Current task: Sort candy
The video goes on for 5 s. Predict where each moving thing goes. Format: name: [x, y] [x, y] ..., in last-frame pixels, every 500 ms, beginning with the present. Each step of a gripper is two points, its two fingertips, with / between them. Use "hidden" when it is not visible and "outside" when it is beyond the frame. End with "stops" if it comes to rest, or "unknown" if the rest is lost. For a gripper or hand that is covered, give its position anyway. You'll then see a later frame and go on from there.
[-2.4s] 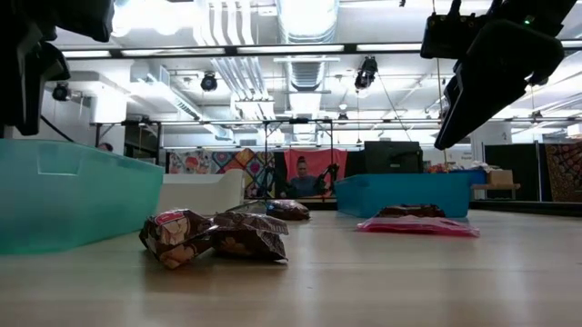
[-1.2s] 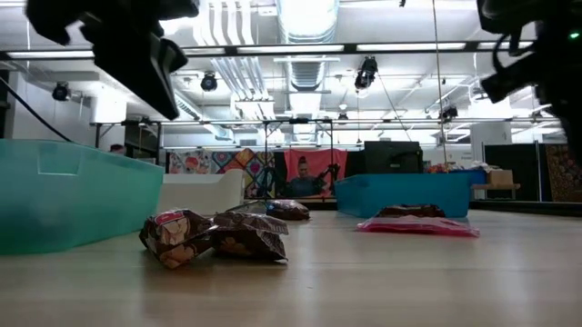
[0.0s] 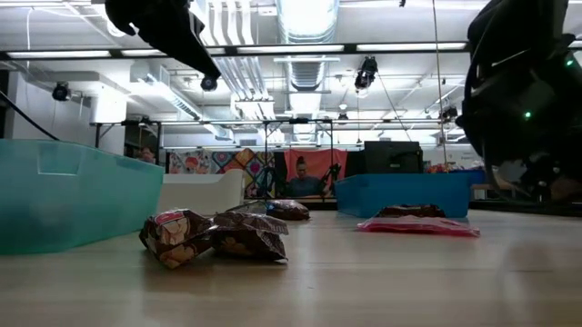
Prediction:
white Hershey's candy bar: [515, 173] [510, 167] [484, 127] [430, 79] [405, 74] [398, 80] [374, 84] [276, 115] [217, 156] hidden hidden
robot's left gripper: [217, 76]/[217, 76] [235, 65]/[235, 65] [263, 54]/[263, 54] [336, 46]/[337, 40] [383, 53]/[387, 41] [393, 54]/[394, 52] [379, 49]/[379, 48] [268, 95]/[268, 95] [207, 151]/[207, 151] [207, 169]/[210, 171] [214, 155]/[218, 159]
robot's right gripper: outside outside [575, 178]/[573, 179] [420, 62]/[418, 64] [394, 76]/[392, 78] [392, 71]/[390, 74] [399, 60]/[386, 77] [386, 67]/[378, 83] [384, 69]/[378, 84] [382, 71]/[377, 87] [386, 84]/[385, 99]

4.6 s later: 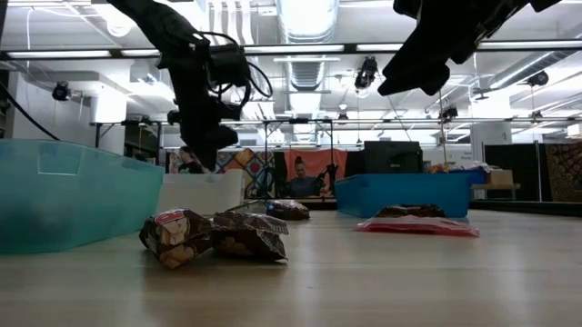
brown snack packet: [410, 213] [410, 213] [410, 213] [410, 213] [410, 213] [406, 213] [402, 213] [400, 213] [400, 213] [391, 211] [376, 169]
robot's left gripper: [207, 166]/[210, 169] [218, 149]/[223, 153] [251, 92]/[252, 92] [254, 69]/[254, 67] [254, 82]/[253, 81] [258, 84]/[258, 82] [260, 81]/[260, 79] [260, 83]/[259, 81] [259, 90]/[259, 88] [267, 84]/[267, 81] [273, 54]/[273, 47]
robot's right gripper: [383, 76]/[379, 91] [387, 91]/[388, 104] [420, 133]/[418, 140] [446, 192]/[442, 185] [438, 208]/[436, 197] [436, 220]/[435, 215] [436, 217]/[436, 217] [421, 185]/[421, 184] [419, 208]/[422, 199] [412, 230]/[414, 226] [395, 178]/[395, 178]

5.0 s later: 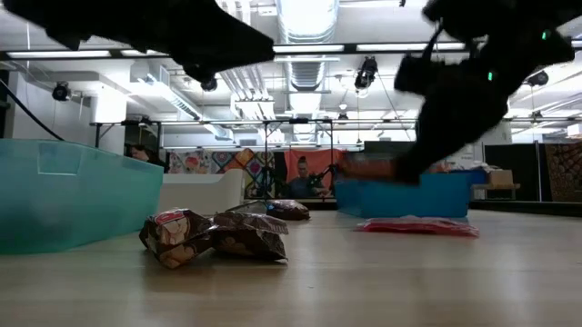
brown snack packet: [376, 169] [341, 70] [333, 42] [331, 49] [262, 75] [116, 101] [81, 124] hidden hidden hidden hidden
robot's left gripper: [273, 54]/[273, 47] [273, 34]/[273, 18] [326, 39]/[329, 24] [325, 30]/[325, 28] [268, 58]/[269, 54] [121, 92]/[124, 87] [90, 120]/[96, 115] [73, 133]/[84, 125] [63, 130]/[76, 118] [203, 56]/[207, 46] [249, 142]/[254, 149]
robot's right gripper: [395, 178]/[395, 178] [344, 57]/[344, 57] [343, 52]/[343, 52] [345, 66]/[344, 68] [347, 67]/[343, 81] [349, 74]/[345, 88] [352, 80]/[347, 93] [352, 81]/[348, 94] [355, 85]/[350, 98] stops

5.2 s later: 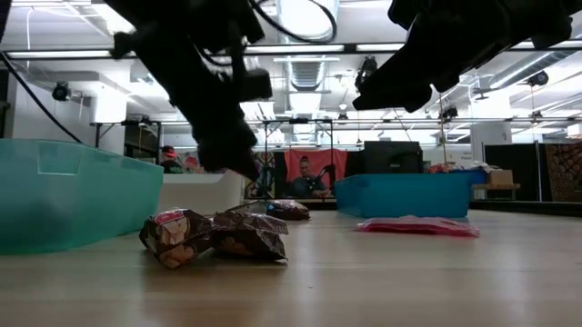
blue and white candy bar: [248, 211] [246, 211] [244, 211] [247, 212] [252, 213] [252, 213] [253, 208] [252, 182] [224, 140] [202, 165] [206, 183]
robot's left gripper: [253, 167]/[257, 176] [256, 188]/[261, 199] [256, 203]/[261, 212] [259, 209]/[259, 210] [256, 193]/[256, 193] [264, 197]/[257, 209] [262, 213]/[258, 221] [268, 183]/[268, 183] [223, 126]/[223, 126] [213, 169]/[213, 169] [216, 181]/[217, 183]
robot's right gripper: [358, 92]/[353, 105] [360, 96]/[355, 109] [361, 98]/[356, 110] [363, 101]/[358, 113] [363, 102]/[359, 114] [363, 102]/[359, 115] [364, 104]/[360, 116] [365, 105]/[360, 117] [365, 106]/[361, 118] [354, 113]/[357, 117] [346, 124]/[353, 125]

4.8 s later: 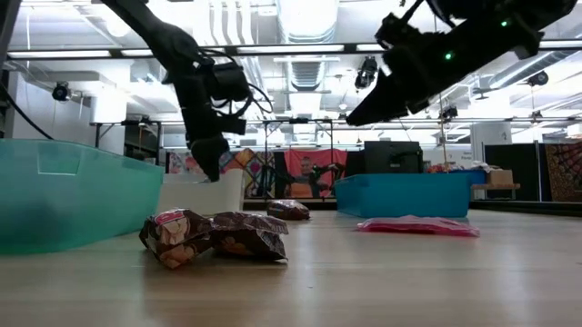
white candy bar: hidden hidden hidden hidden hidden hidden hidden [567, 160] [465, 86] [369, 43] [321, 52]
robot's left gripper: [215, 182]/[215, 183] [215, 179]/[218, 182] [224, 125]/[229, 126] [226, 70]/[225, 60] [224, 62]/[221, 52] [230, 63]/[227, 55] [233, 67]/[230, 59] [234, 65]/[231, 58] [255, 58]/[251, 47] [285, 37]/[278, 22] [307, 33]/[301, 18]
robot's right gripper: [347, 122]/[353, 124] [347, 125]/[353, 126] [350, 110]/[356, 124] [411, 124]/[422, 142] [576, 130]/outside outside outside outside [438, 90]/[439, 91] [333, 64]/[334, 64] [295, 72]/[296, 73]

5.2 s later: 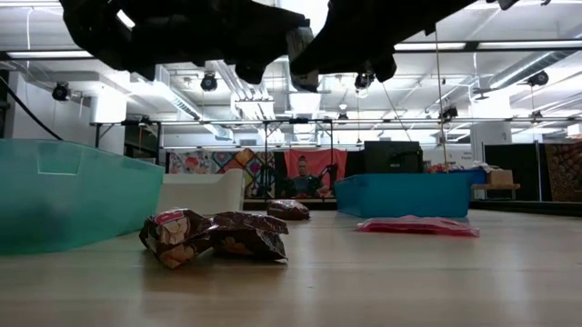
white candy bar: [302, 56] [303, 64] [205, 121] [179, 155] [182, 174] hidden hidden hidden hidden hidden hidden
robot's left gripper: [308, 35]/[305, 23] [306, 40]/[305, 39] [220, 112]/[220, 113] [189, 154]/[190, 154] [198, 174]/[199, 176] [202, 162]/[204, 166] [218, 117]/[219, 117] [201, 70]/[200, 64] [192, 71]/[191, 64] [194, 75]/[193, 69] [195, 75]/[194, 69]
robot's right gripper: [296, 71]/[297, 72] [293, 71]/[302, 77] [309, 63]/[324, 71] [315, 93]/[329, 95] [316, 95]/[330, 97] [317, 97]/[331, 100] [303, 82]/[318, 90] [289, 110]/[304, 116] [269, 163]/[285, 168] [277, 197]/[294, 198] [280, 219]/[296, 218]

